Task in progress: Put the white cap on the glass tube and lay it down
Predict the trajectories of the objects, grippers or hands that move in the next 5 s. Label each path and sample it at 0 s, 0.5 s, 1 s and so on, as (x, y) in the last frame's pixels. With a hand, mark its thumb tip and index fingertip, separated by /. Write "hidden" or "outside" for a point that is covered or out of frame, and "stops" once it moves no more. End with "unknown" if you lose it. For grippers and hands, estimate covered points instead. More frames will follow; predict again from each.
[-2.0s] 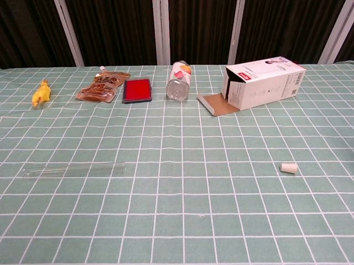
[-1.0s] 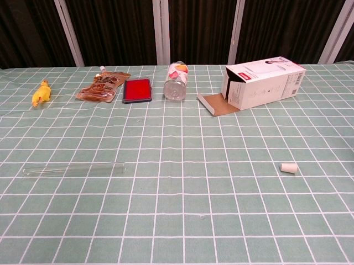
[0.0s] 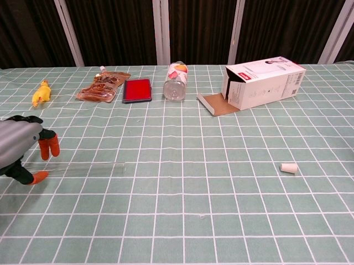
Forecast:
clear glass tube: (74, 170) (74, 170) (75, 169) (79, 155) (92, 108) (96, 72) (92, 60) (89, 60) (88, 61) (90, 63) (105, 71)
white cap: (289, 168) (289, 168) (289, 168) (289, 168) (289, 168) (289, 168) (289, 168) (289, 168) (289, 170) (288, 166) (284, 135)
left robot hand: (48, 173)/(56, 155) (67, 177)/(74, 165) (69, 176)/(74, 164) (74, 161)/(79, 150) (86, 115)/(93, 104) (89, 80)/(96, 70) (85, 68)/(92, 59) (82, 69)/(89, 60) (81, 69)/(87, 60) (83, 72)/(90, 63) (98, 81)/(103, 71)
right robot hand: outside outside outside outside outside (318, 164)/(309, 140) (308, 169)/(302, 149) (296, 175)/(293, 158) (292, 177)/(291, 164) (290, 172)/(291, 161) (286, 141)/(285, 130)

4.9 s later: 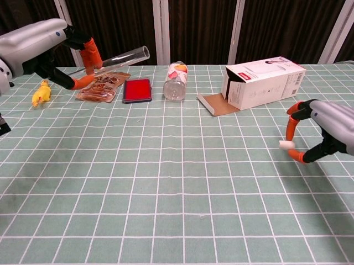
clear glass tube: (101, 67) (123, 85) (139, 97) (141, 101) (143, 102) (146, 101) (148, 101) (150, 101) (151, 101) (153, 102) (155, 102)
white cap: (287, 145) (270, 93) (248, 64) (228, 73) (214, 79) (209, 78) (209, 76) (208, 76) (208, 77) (206, 78) (205, 77)
left robot hand: (93, 77)/(99, 67) (117, 94)/(121, 85) (132, 105)/(136, 96) (137, 110)/(138, 101) (140, 111)/(141, 101) (143, 111)/(144, 101) (145, 111)/(147, 102) (147, 111)/(149, 101) (148, 111)/(150, 101) (150, 112)/(151, 102) (151, 113)/(152, 103)
right robot hand: (289, 151)/(289, 140) (273, 100)/(271, 87) (253, 70)/(248, 57) (233, 79)/(228, 66) (218, 85)/(214, 73) (214, 84)/(209, 72) (213, 82)/(209, 70) (212, 83)/(209, 70) (212, 83)/(209, 71) (210, 84)/(207, 72) (209, 84)/(205, 71)

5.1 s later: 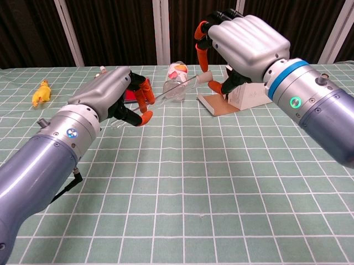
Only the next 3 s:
clear glass tube: (155, 102) (158, 103) (155, 102) (133, 114) (109, 136) (98, 149) (97, 150)
white cap: (205, 77) (204, 81) (203, 81) (185, 107) (156, 139) (141, 156) (140, 157)
left robot hand: (152, 113)/(153, 103) (154, 113)/(155, 104) (153, 110)/(154, 101) (132, 121)/(136, 111) (105, 139)/(111, 131) (86, 147)/(99, 124) (38, 133)/(54, 82)
right robot hand: (209, 83)/(205, 71) (209, 87)/(205, 75) (214, 93)/(188, 40) (232, 81)/(210, 25) (239, 83)/(217, 26) (244, 86)/(223, 29) (320, 107)/(302, 47)

